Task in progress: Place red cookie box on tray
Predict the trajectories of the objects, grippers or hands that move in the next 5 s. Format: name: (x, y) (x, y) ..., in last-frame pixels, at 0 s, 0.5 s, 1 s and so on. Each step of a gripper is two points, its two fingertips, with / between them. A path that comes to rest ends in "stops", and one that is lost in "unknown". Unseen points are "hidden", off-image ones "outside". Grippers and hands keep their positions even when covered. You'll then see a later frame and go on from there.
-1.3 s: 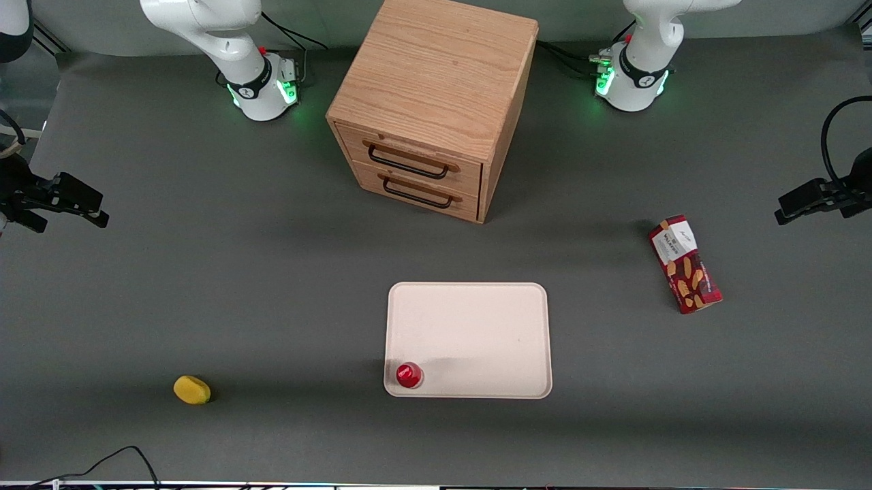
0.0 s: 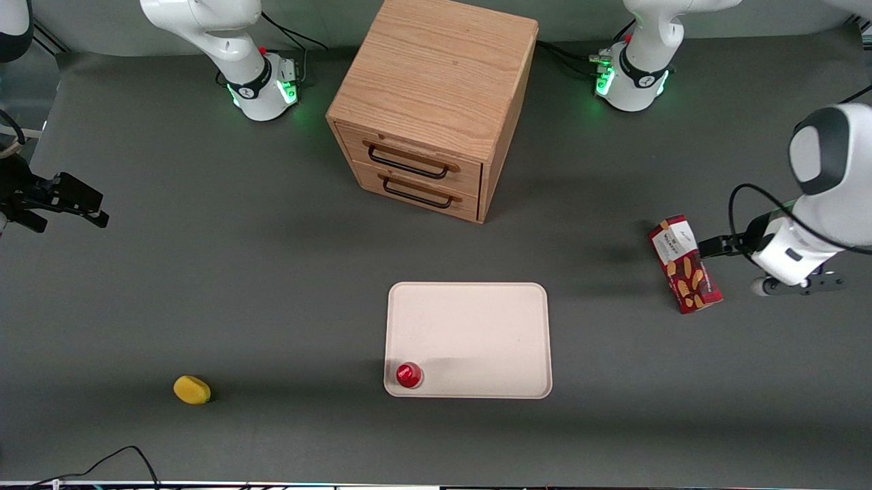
red cookie box: (685, 264) (685, 264) (685, 264) (681, 266) (676, 261) (635, 263) (566, 282) (527, 312) (526, 327) stops
gripper: (702, 254)/(747, 250) (679, 263)/(718, 257) (673, 273)/(708, 267) (678, 272)/(690, 270) (681, 266)/(683, 266) (663, 258)/(665, 257) (567, 293)/(569, 292) (533, 316)/(534, 316) (532, 332)/(534, 331) (527, 337)/(529, 336) (520, 344)/(546, 336)

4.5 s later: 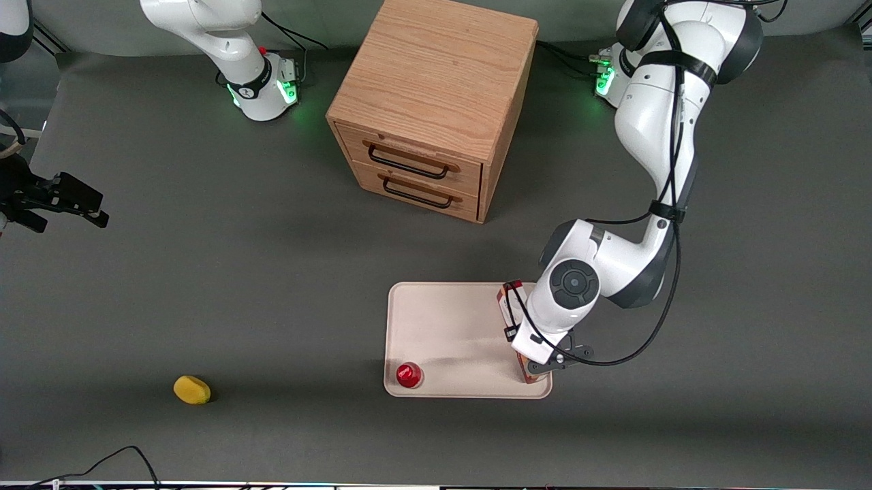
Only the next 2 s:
gripper: (528, 337)/(530, 337) (519, 343)/(548, 335) (535, 318)/(578, 306) (607, 275)/(659, 267) (716, 222)/(773, 218)

